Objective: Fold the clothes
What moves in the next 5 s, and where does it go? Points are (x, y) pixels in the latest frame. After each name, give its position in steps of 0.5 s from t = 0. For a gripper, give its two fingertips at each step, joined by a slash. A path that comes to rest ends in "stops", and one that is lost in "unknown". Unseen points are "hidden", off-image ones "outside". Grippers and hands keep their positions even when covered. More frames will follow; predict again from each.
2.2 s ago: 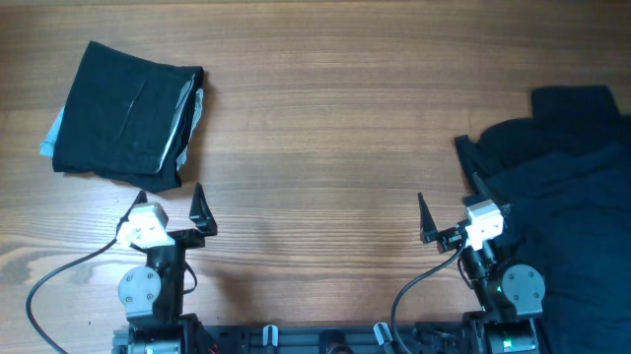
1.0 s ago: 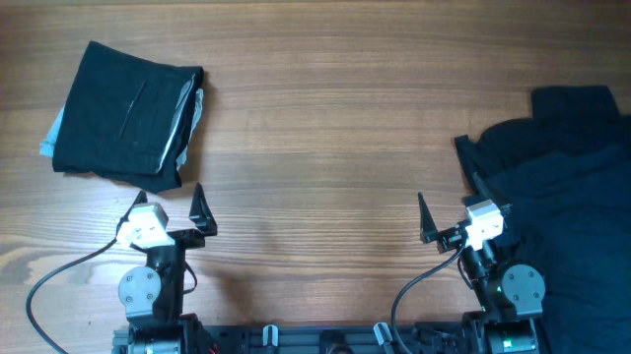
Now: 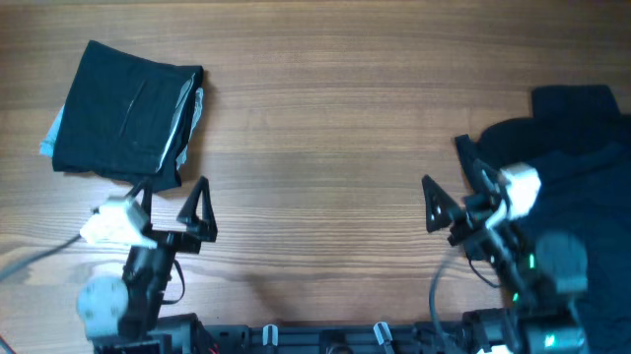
dark teal t-shirt: (557, 221) (557, 221) (557, 221) (557, 221) (553, 218) (544, 212) (544, 215) (471, 216) (394, 224) (393, 220) (374, 201)
robot's left gripper: (150, 177)/(203, 179) (182, 166)/(224, 156) (186, 166)/(227, 157) (186, 166)/(227, 157) (186, 166)/(227, 157) (186, 166)/(227, 157) (186, 165)/(227, 156) (183, 152)/(225, 146) (244, 144)/(281, 149) (304, 133)/(326, 136) outside
robot's right gripper: (426, 177)/(474, 162) (398, 137)/(439, 136) (510, 158)/(535, 189) (525, 155)/(540, 184) (544, 165)/(544, 166) (528, 123)/(537, 134) (502, 144)/(510, 154) (500, 64)/(500, 65) (397, 112)/(430, 115) (399, 134)/(429, 137) (398, 131)/(429, 134)

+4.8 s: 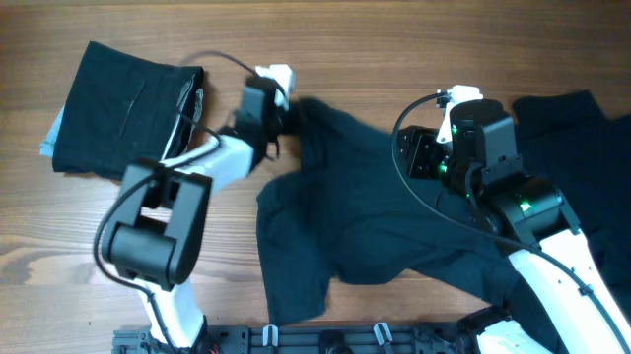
dark teal t-shirt: (390, 213) (349, 183) (307, 153) (306, 145) (316, 143) (322, 143) (317, 152) (317, 160) stops
robot's left gripper: (309, 116)/(309, 116) (203, 41)/(235, 36) (209, 153)/(241, 146) (201, 197)/(234, 189) (202, 194)/(235, 185) (207, 225)/(239, 215) (220, 235)/(220, 234) (209, 232)/(209, 232) (200, 251)/(215, 239) (194, 207)/(209, 197) (211, 188)/(227, 180)
robot's right gripper: (399, 134)/(429, 137) (423, 128)/(458, 139) (395, 76)/(422, 83) (384, 91)/(404, 98) (450, 44)/(453, 46) (448, 71)/(481, 89) (430, 183)/(453, 199) (436, 241)/(436, 242) (450, 199)/(475, 217) (480, 175)/(480, 175) (470, 103)/(490, 118)

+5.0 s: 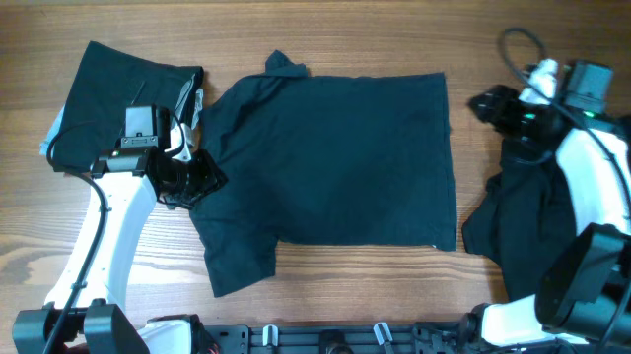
dark teal t-shirt: (318, 164) (328, 163) (343, 159) (350, 157) (347, 156) (331, 151) stops
robot's left gripper: (211, 188)/(227, 180) (212, 182)/(228, 173) (217, 168)/(232, 162) (256, 61)/(281, 66) (274, 78)/(297, 85) (251, 67)/(253, 67) (242, 68)/(262, 69) (207, 64)/(242, 63) (197, 179)/(225, 168) (215, 244)/(239, 227) (224, 261)/(249, 242)
robot's right gripper: (470, 103)/(490, 118) (432, 126)/(448, 132) (467, 108)/(496, 127) (414, 110)/(444, 121) (403, 118)/(433, 129) (404, 122)/(434, 134) (426, 140)/(443, 146) (421, 183)/(449, 197) (430, 196)/(462, 214) (440, 218)/(455, 232) (446, 224)/(447, 225)

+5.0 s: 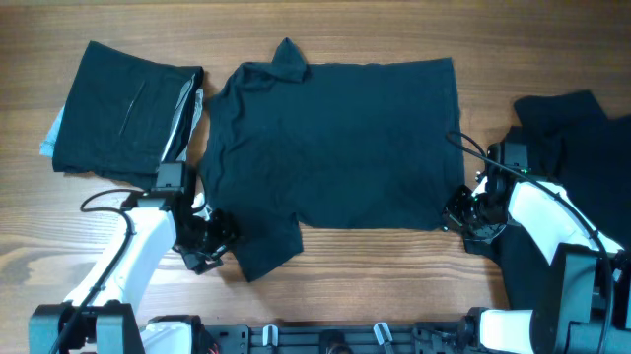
dark teal t-shirt: (328, 149) (328, 149) (333, 153) (342, 161) (346, 158) (347, 150) (347, 147) stops
robot's left gripper: (224, 261)/(249, 242) (256, 267)/(267, 258) (244, 261)/(244, 261) (235, 248)/(235, 247) (244, 184)/(244, 184) (249, 165)/(249, 165) (244, 146)/(244, 146) (240, 156)/(257, 147) (256, 184)/(272, 182) (246, 183)/(261, 181) (222, 180)/(235, 177)
robot's right gripper: (446, 224)/(447, 225) (446, 224)/(447, 226) (456, 219)/(457, 220) (459, 225)/(460, 226) (451, 209)/(451, 210) (461, 199)/(462, 200) (463, 176)/(464, 177) (449, 165)/(470, 186) (442, 161)/(462, 179) (448, 171)/(469, 188) (440, 174)/(449, 182)

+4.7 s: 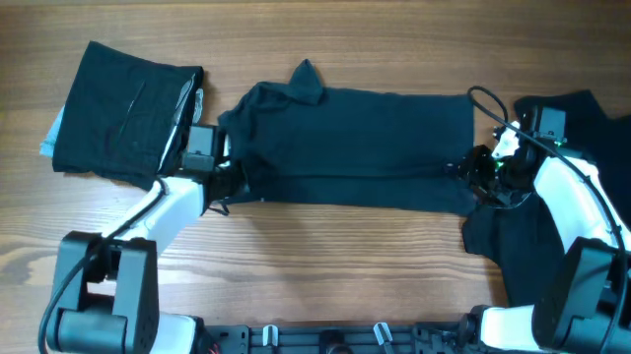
dark teal t-shirt: (345, 147) (342, 147) (340, 148) (340, 148) (336, 151) (331, 154) (330, 154) (327, 157) (324, 162) (328, 178) (330, 187)
robot's left gripper: (231, 181)/(243, 179) (222, 180)/(235, 177) (222, 180)/(236, 177) (222, 180)/(237, 176) (206, 180)/(224, 174) (198, 192)/(222, 184) (201, 194)/(204, 192) (203, 217)/(204, 216) (202, 219)/(205, 217) (201, 239)/(209, 235) (215, 133)/(239, 131)
robot's right gripper: (450, 172)/(467, 185) (438, 181)/(446, 188) (452, 156)/(463, 165) (446, 213)/(456, 221) (463, 211)/(475, 221) (438, 205)/(457, 219) (442, 211)/(461, 228) (455, 232)/(464, 239) (448, 217)/(449, 217) (461, 235)/(476, 246) (461, 138)/(481, 150)

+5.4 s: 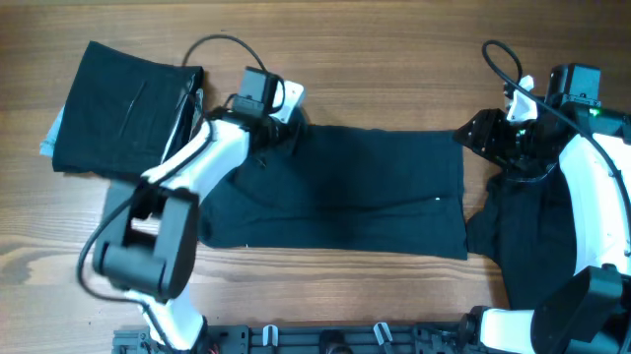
dark teal t-shirt: (330, 187) (330, 187) (330, 187) (330, 187) (331, 187) (332, 187) (331, 186) (327, 181) (313, 159) (308, 153) (319, 164)
robot's left gripper: (284, 129)/(305, 138) (295, 122)/(300, 124) (289, 139)/(304, 145) (294, 127)/(308, 133) (292, 121)/(292, 121) (300, 134)/(316, 141) (302, 127)/(308, 129) (297, 120)/(297, 120) (256, 83)/(269, 85) (240, 95)/(273, 101) (236, 88)/(270, 95)
robot's right gripper: (454, 136)/(473, 147) (455, 136)/(473, 147) (456, 136)/(475, 147) (457, 137)/(476, 148) (457, 136)/(476, 147) (458, 134)/(477, 145) (458, 135)/(478, 146) (458, 135)/(478, 146) (459, 132)/(480, 143) (414, 153)/(438, 161) (425, 177)/(426, 177)

